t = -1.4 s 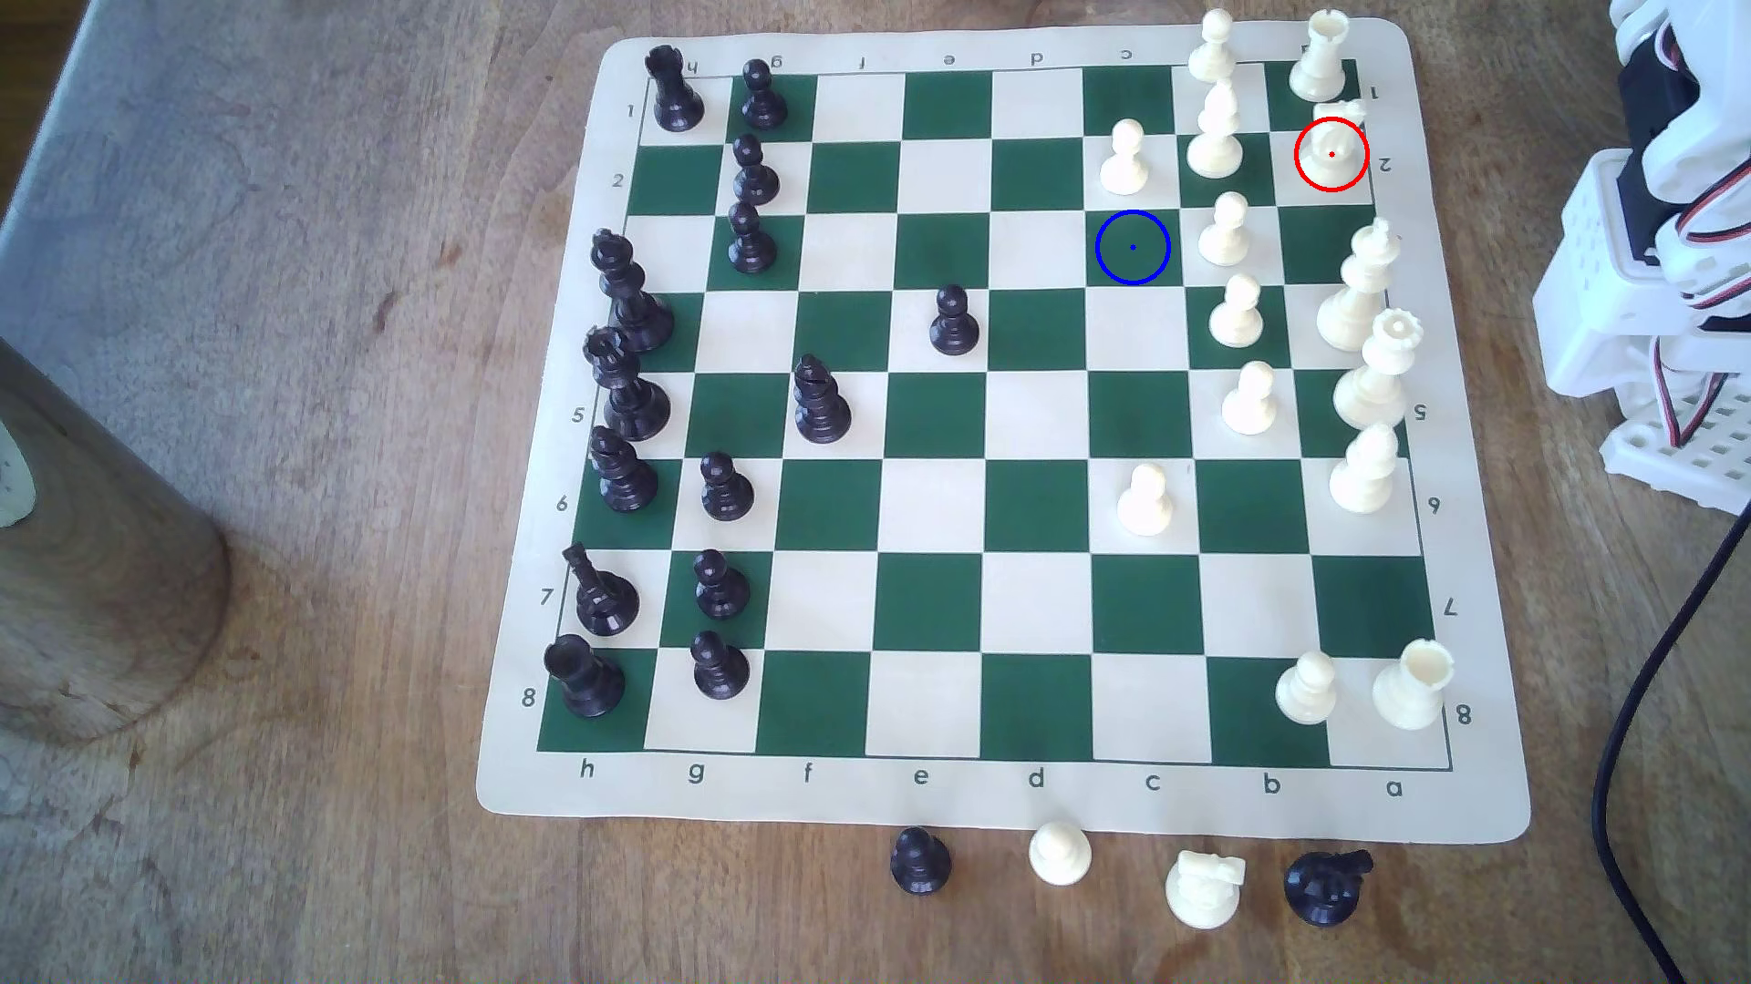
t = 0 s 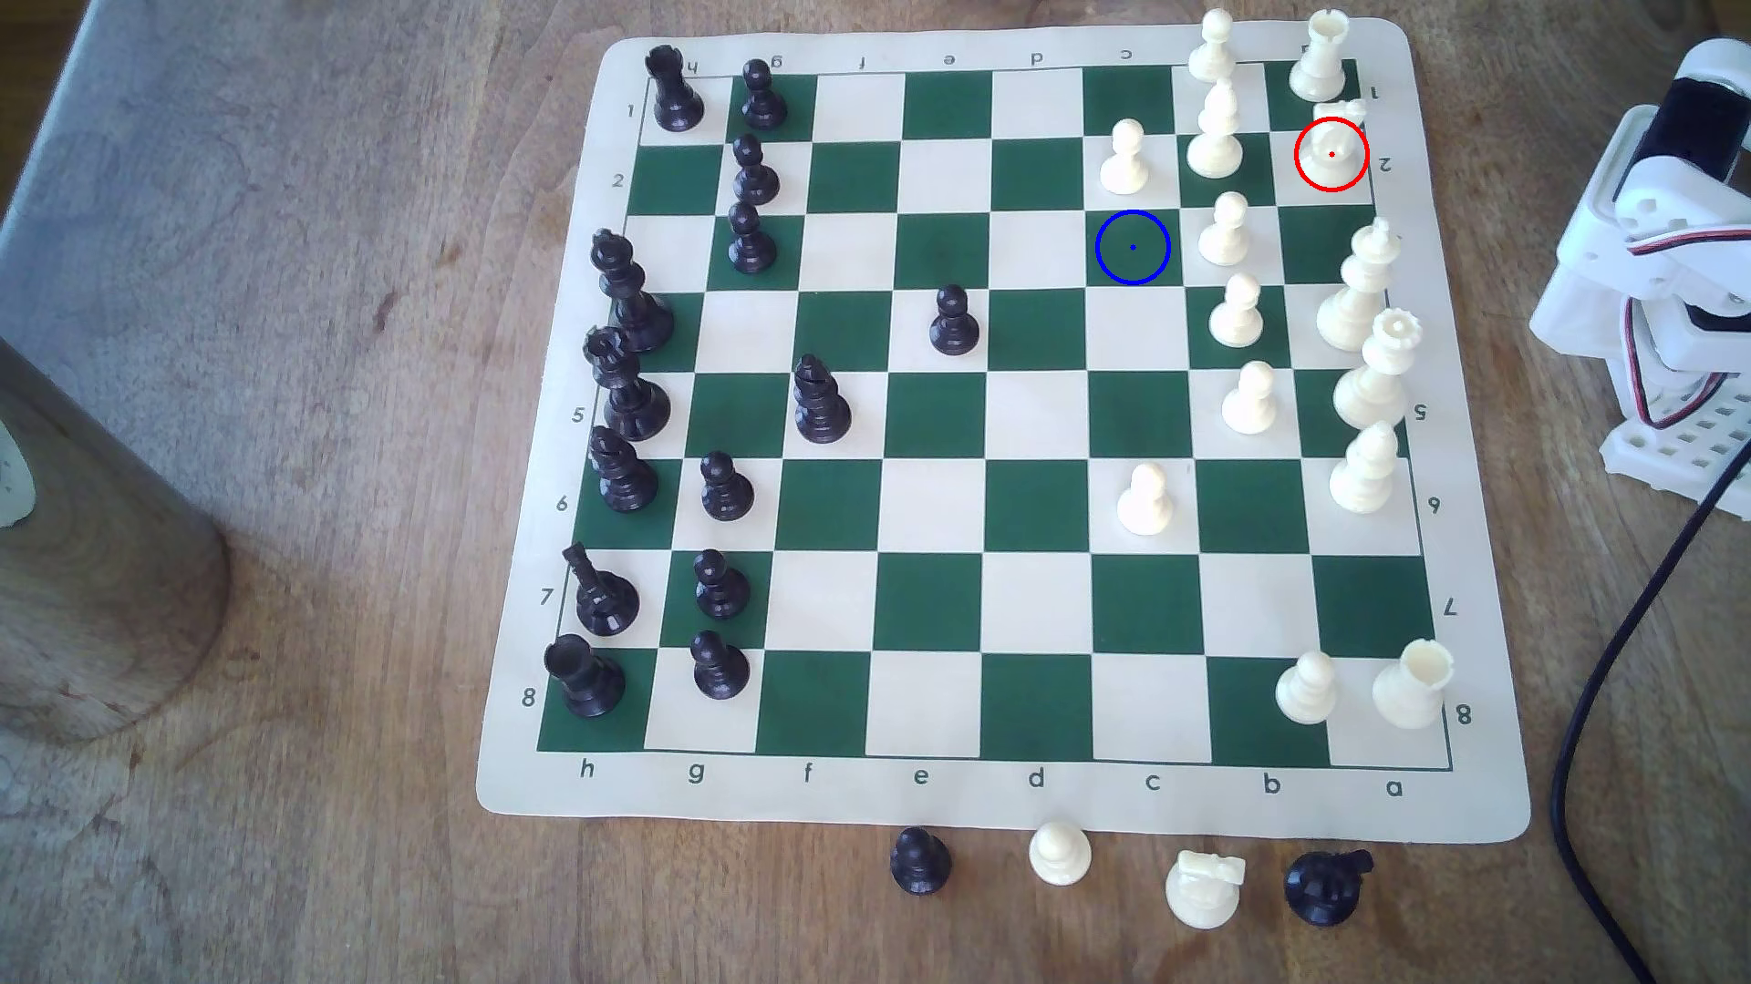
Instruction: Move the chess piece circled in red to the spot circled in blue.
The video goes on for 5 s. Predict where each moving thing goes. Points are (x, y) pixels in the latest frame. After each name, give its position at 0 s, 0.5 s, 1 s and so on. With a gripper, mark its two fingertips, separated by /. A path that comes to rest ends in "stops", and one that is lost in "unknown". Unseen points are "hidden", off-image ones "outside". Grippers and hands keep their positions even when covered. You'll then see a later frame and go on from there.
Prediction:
white chess knight: (1335, 145) (1335, 145) (1335, 145) (1335, 145) (1335, 145) (1335, 145) (1335, 145) (1309, 131) (1266, 107) (1223, 84) (1179, 123)
gripper: outside (1421, 38)/(1422, 26) (1420, 61)/(1420, 35) (1363, 64)/(1365, 7) (1355, 108)/(1356, 59) (1335, 127)/(1337, 78) (1326, 150)/(1328, 115) (1341, 156)/(1341, 150) (1354, 86)/(1354, 79) (1248, 94)/(1248, 87) (1166, 145)/(1167, 138)

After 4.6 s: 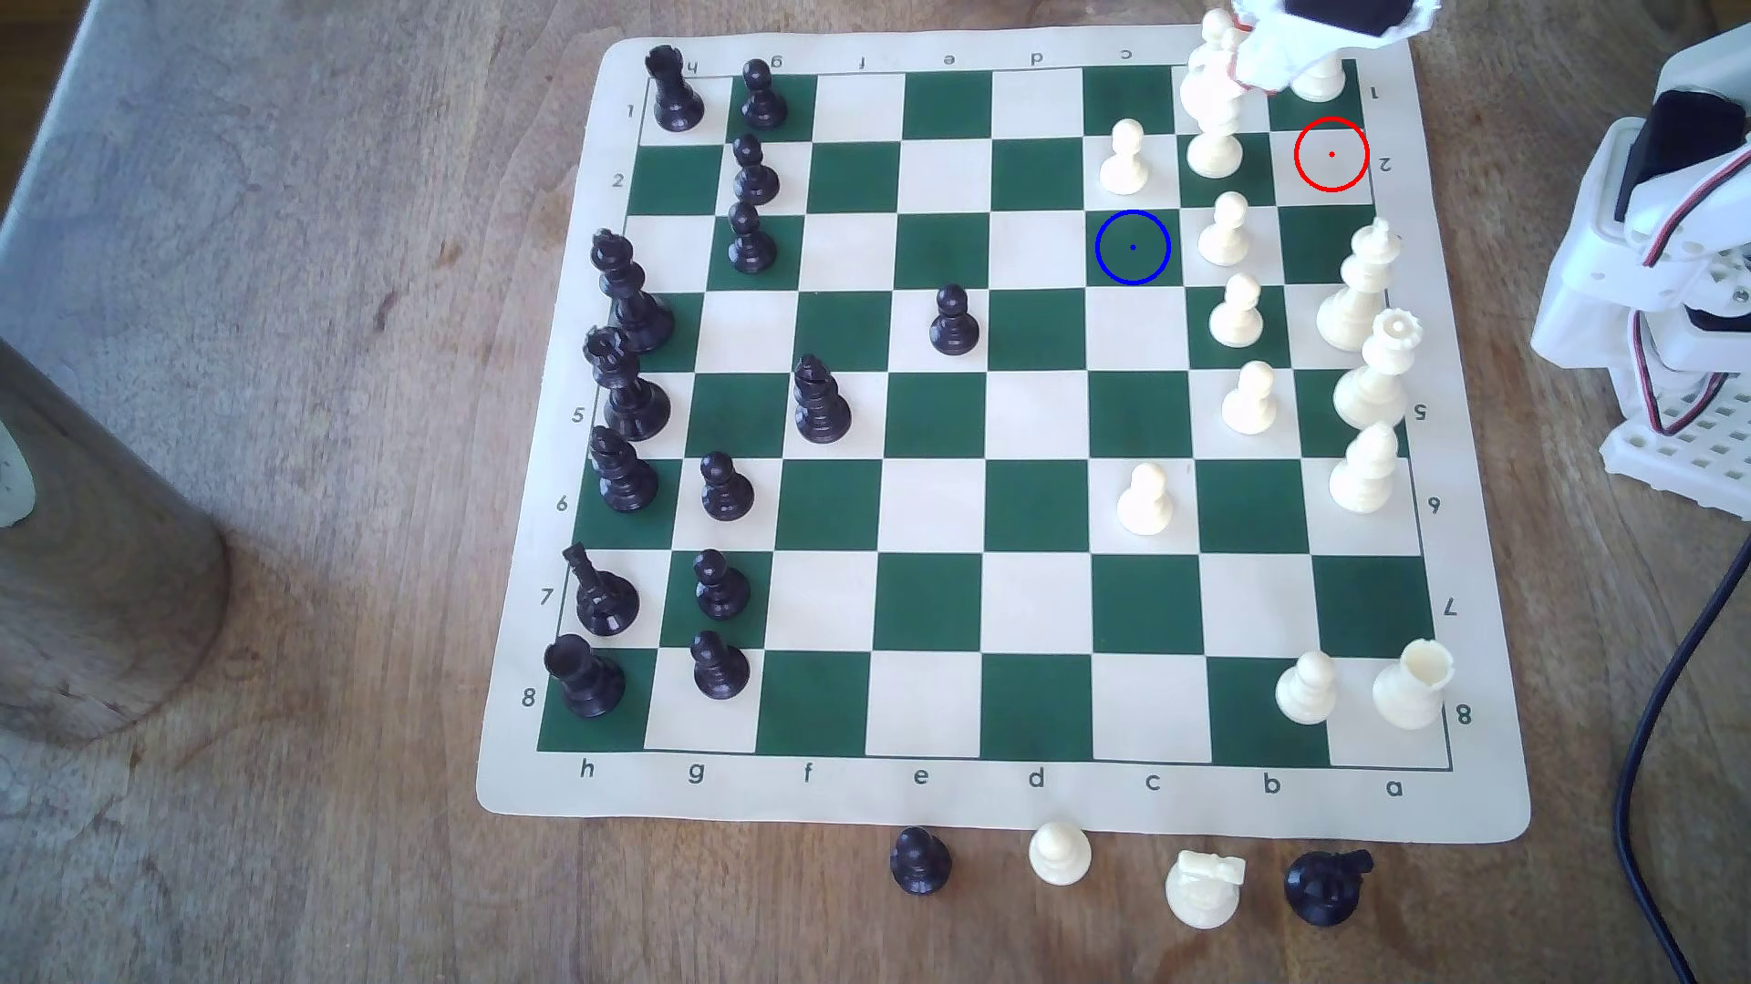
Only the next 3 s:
white chess knight: (1215, 79) (1170, 134) (1137, 181) (1126, 207) (1127, 220) (1133, 233) (1133, 234)
gripper: (1229, 105)/(1229, 98) (1162, 157)/(1164, 151) (1122, 195)/(1124, 189) (1116, 232)/(1118, 226) (1115, 241)/(1116, 235) (1122, 246)/(1122, 240) (1130, 255)/(1131, 248)

